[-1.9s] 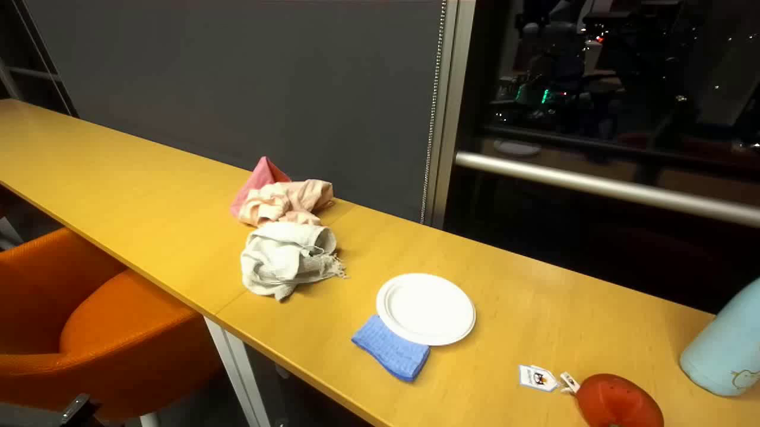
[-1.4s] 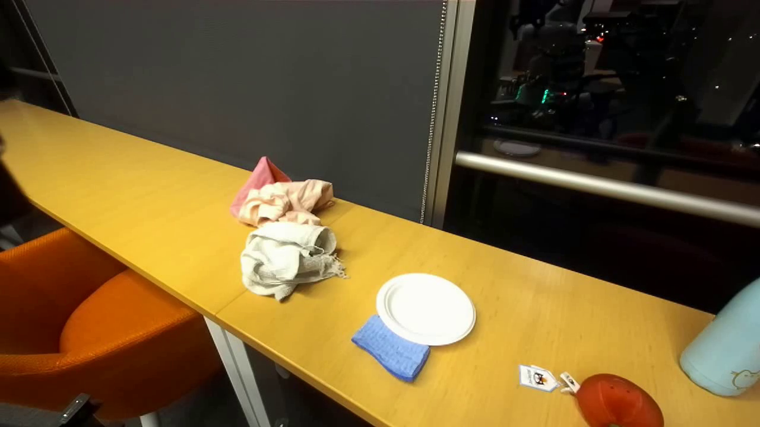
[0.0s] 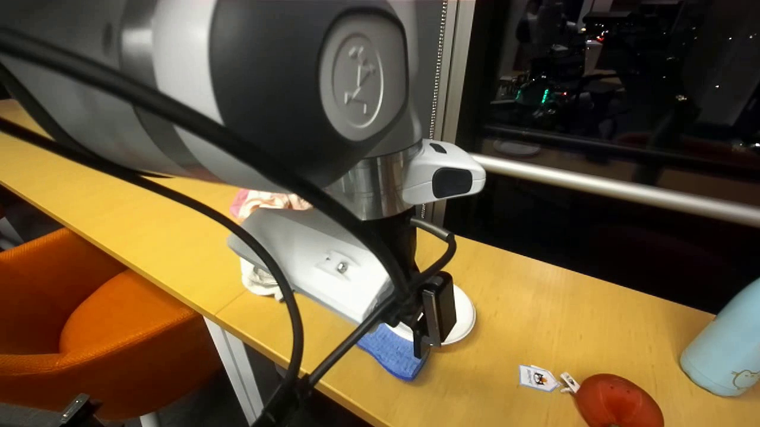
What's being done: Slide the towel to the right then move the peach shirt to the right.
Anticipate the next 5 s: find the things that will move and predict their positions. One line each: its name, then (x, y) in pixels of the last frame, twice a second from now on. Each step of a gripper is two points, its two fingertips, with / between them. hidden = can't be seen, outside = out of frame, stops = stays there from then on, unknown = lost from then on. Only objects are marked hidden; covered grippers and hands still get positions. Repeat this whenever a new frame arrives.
off-white towel: (290, 257) (290, 257) (290, 257) (290, 257) (290, 257) (290, 257) (290, 257) (290, 257) (290, 258) (293, 263) (312, 278)
gripper: (422, 349)/(358, 316) (424, 337)/(365, 304) (421, 280)/(377, 258) (401, 307)/(363, 285) (383, 305)/(347, 284) (377, 299)/(343, 278) (347, 236)/(316, 220) (300, 234)/(269, 220) (313, 248)/(282, 234) (301, 265)/(272, 253) (305, 271)/(294, 266)

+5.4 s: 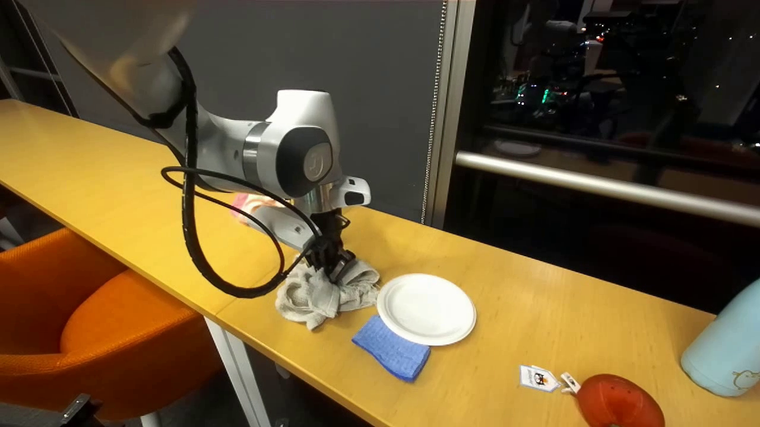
off-white towel: (327, 291) (373, 321) (420, 348) (462, 354) (488, 347) (486, 330) (477, 312) stops
white paper plate: (426, 308) (477, 330) (524, 347) (560, 351) (590, 357) (598, 358) (588, 353) stops
blue folded cloth: (392, 346) (414, 378) (435, 407) (444, 421) stops
red plush toy with tags: (619, 406) (619, 406) (624, 407) (645, 413) (667, 419) (677, 422) stops
gripper: (332, 289)/(327, 286) (376, 319)/(371, 315) (426, 347)/(419, 342) (461, 351)/(454, 346) (497, 344)/(491, 338) (496, 337)/(477, 316) (446, 251)/(421, 228) (359, 227)/(338, 205) (326, 213)/(305, 194) (323, 214)/(302, 195) (323, 203)/(301, 187)

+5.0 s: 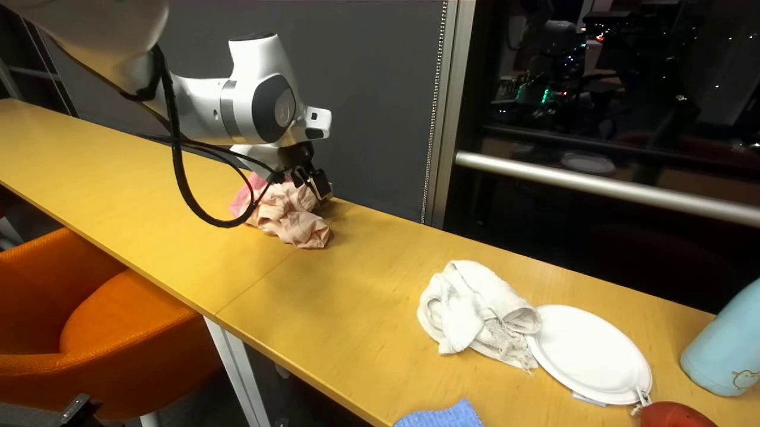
peach shirt: (287, 212) (287, 212) (287, 212) (287, 213) (291, 213) (288, 196) (251, 146) (189, 102) (197, 106) (205, 97) (181, 64)
gripper: (323, 203)/(301, 187) (296, 186)/(273, 171) (275, 192)/(250, 178) (279, 210)/(254, 198) (280, 213)/(266, 206) (284, 170)/(282, 169) (230, 84)/(228, 84) (153, 23)/(150, 22) (174, 35)/(170, 33) (190, 22)/(187, 21) outside

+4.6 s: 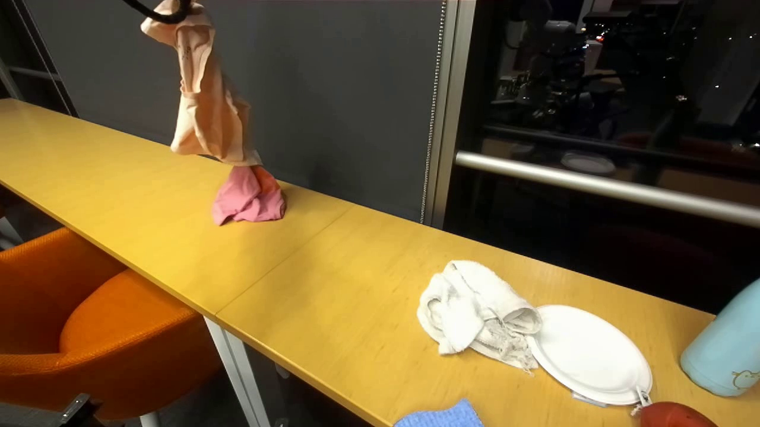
peach shirt: (207, 95) (179, 61) (203, 88) (207, 146) (216, 167) (253, 193) (309, 224) (338, 247) stops
gripper: (186, 13)/(183, 12) outside outside (189, 67)/(185, 66) (193, 94)/(190, 93) (262, 129)/(259, 128) (357, 180)/(355, 181) (404, 218)/(391, 221) (378, 176)/(349, 180) (326, 174)/(304, 173) (326, 171)/(305, 171)

